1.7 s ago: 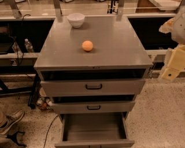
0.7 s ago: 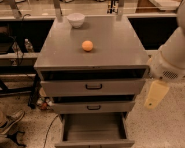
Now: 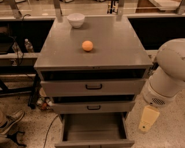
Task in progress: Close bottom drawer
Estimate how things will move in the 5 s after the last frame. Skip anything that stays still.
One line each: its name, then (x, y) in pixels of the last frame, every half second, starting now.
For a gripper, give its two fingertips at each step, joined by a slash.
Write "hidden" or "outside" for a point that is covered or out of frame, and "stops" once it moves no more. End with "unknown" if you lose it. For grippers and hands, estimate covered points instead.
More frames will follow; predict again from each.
robot gripper with yellow fingers: (142, 132)/(146, 90) (134, 138)/(138, 102) (127, 144)/(131, 113) (121, 147)/(126, 121) (118, 147)/(124, 125) (116, 147)/(122, 129) (116, 147)/(123, 134) (118, 147)/(124, 140) (117, 147)/(122, 142) (116, 147)/(121, 143) (115, 147)/(121, 141)

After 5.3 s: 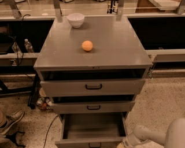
grey drawer with black handle: (94, 130) (94, 128) (94, 127) (94, 126) (94, 124) (94, 122) (94, 120) stops
robot gripper with yellow fingers: (114, 147)/(120, 139) (114, 144)/(119, 136) (112, 142)/(118, 134) (111, 141)/(116, 133) (110, 138)/(115, 131) (109, 134)/(114, 128) (108, 128)/(112, 124) (107, 127)/(112, 123) (107, 125)/(111, 122) (107, 125)/(111, 121) (107, 124)/(111, 120)

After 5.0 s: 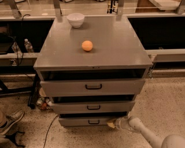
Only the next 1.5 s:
robot gripper with yellow fingers: (107, 124)/(111, 120) (108, 124)/(112, 120) (113, 125)/(117, 121) (117, 125)/(121, 122)

